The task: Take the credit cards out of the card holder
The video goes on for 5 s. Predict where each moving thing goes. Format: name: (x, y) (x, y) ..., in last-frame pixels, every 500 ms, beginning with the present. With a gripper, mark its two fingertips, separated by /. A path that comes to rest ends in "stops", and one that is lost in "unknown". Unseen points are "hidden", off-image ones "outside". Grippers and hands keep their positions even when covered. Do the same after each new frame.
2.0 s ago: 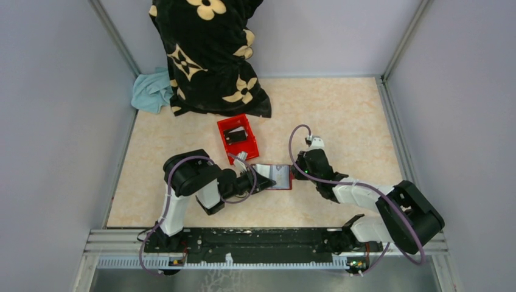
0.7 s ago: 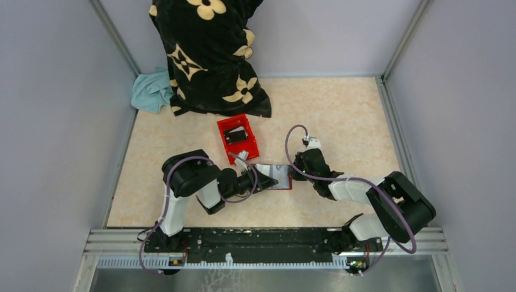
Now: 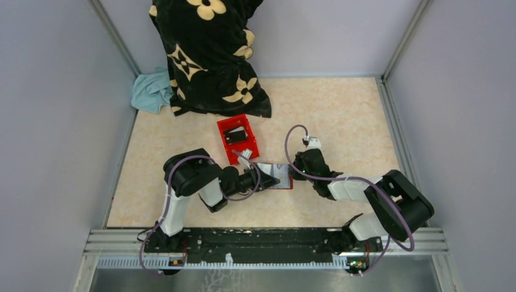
robot's left gripper: (277, 180)/(279, 180) (281, 177)/(284, 177) (284, 178)/(284, 178) (287, 188)/(287, 188) (289, 188)/(292, 188) (284, 183)/(287, 184) (285, 184)/(287, 184) (286, 182)/(290, 182) (288, 179)/(292, 180) (286, 179)/(290, 180) (280, 178)/(283, 179)

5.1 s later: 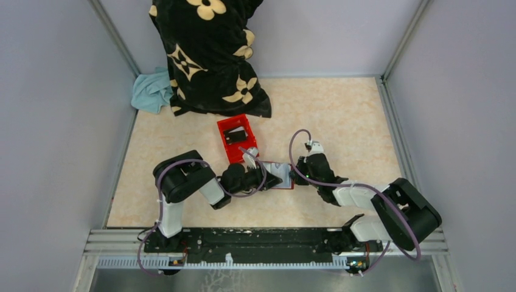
robot's left gripper: (278, 178)/(281, 179) (272, 179)/(274, 179) (270, 179)/(271, 179) stops

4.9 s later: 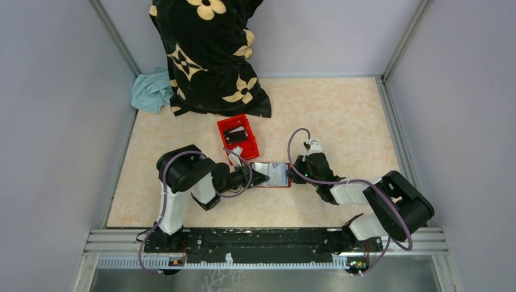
silver credit card: (276, 175) (276, 175) (275, 175) (271, 175) (265, 176) (261, 177) (259, 177) (259, 177) (265, 178) stops
robot's left gripper: (269, 178)/(269, 177) (269, 178)/(269, 178) (268, 178)/(268, 178) (265, 180)/(265, 180) (260, 181)/(260, 181) (256, 179)/(256, 179) (251, 181)/(251, 181) (247, 180)/(248, 180) (247, 179)/(248, 179) (252, 174)/(252, 174) (255, 177)/(255, 177)
robot's right gripper: (287, 172)/(287, 172) (287, 172)/(287, 172) (287, 172)/(287, 172) (286, 171)/(286, 171) (285, 171)/(286, 171) (285, 171)/(286, 171) (285, 171)/(286, 171) (285, 171)/(286, 171) (290, 174)/(290, 174) (293, 174)/(299, 174) (287, 170)/(288, 170)

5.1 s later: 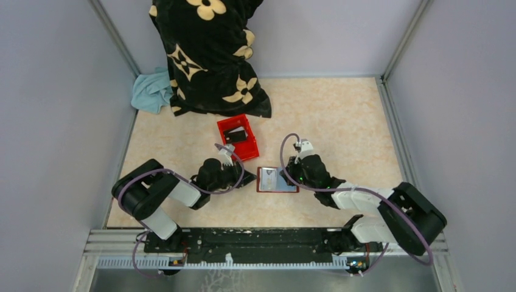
silver credit card: (269, 179) (268, 179) (268, 180) (265, 181) (264, 182) (263, 182) (257, 177) (255, 168) stops
robot's left gripper: (256, 176)/(256, 176) (256, 175)/(261, 175) (257, 176)/(262, 176) (257, 176)/(261, 177) (258, 177)/(258, 177) (258, 176)/(258, 176) (251, 169)/(251, 169) (247, 162)/(247, 162) stops
robot's right gripper: (281, 172)/(281, 172) (277, 176)/(278, 176) (273, 177)/(273, 176) (270, 177)/(270, 177) (269, 177)/(269, 177) (270, 177)/(270, 177) (272, 178)/(276, 176) (262, 180)/(265, 175) (262, 179)/(265, 173) (260, 178)/(264, 173) (259, 174)/(261, 172)

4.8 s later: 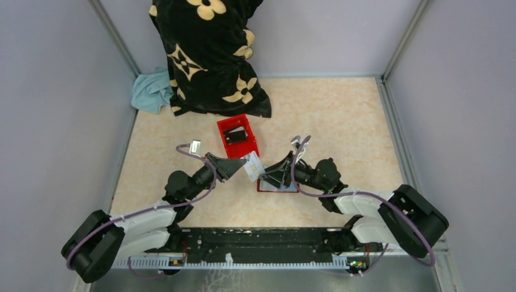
silver credit card: (253, 166) (254, 167) (254, 175) (253, 182) (253, 181) (245, 173) (238, 169) (238, 167) (239, 166) (243, 170) (247, 176)
robot's left gripper: (245, 160)/(245, 160) (246, 161)/(246, 161) (251, 162)/(253, 164) (256, 175)/(256, 175) (255, 174)/(255, 174) (243, 164)/(243, 164) (234, 158)/(234, 158) (234, 158)/(234, 158) (235, 158)/(235, 158) (238, 160)/(238, 163) (243, 168)/(244, 169)
robot's right gripper: (259, 175)/(262, 170) (259, 173)/(260, 173) (259, 179)/(259, 178) (259, 186)/(259, 186) (258, 190)/(259, 185) (257, 182)/(257, 176) (249, 172)/(250, 168) (245, 170)/(246, 165) (245, 168)/(245, 168) (248, 171)/(248, 171) (255, 176)/(255, 176)

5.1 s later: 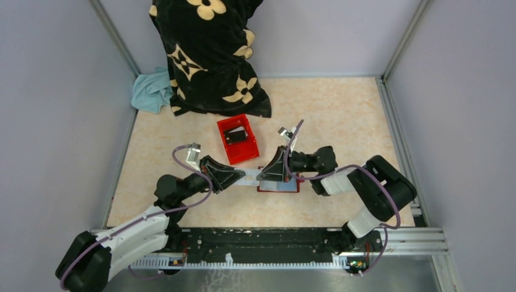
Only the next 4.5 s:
silver credit card: (248, 177) (248, 177) (244, 173) (244, 166) (245, 166) (247, 166) (244, 163) (242, 161) (241, 146) (238, 111)
robot's left gripper: (244, 171)/(245, 172) (244, 174)/(244, 174) (239, 169)/(239, 169) (239, 164)/(239, 164) (241, 165)/(241, 165) (242, 164)/(242, 164) (239, 162)/(239, 162) (239, 161)/(239, 161) (227, 152)/(231, 160) (212, 154)/(223, 157)
robot's right gripper: (256, 176)/(256, 176) (257, 175)/(257, 175) (257, 173)/(256, 170) (256, 169)/(255, 165) (254, 162)/(253, 161) (253, 162)/(253, 160) (253, 162)/(252, 160) (252, 161)/(252, 161) (250, 153)/(250, 152) (246, 113)/(246, 113)

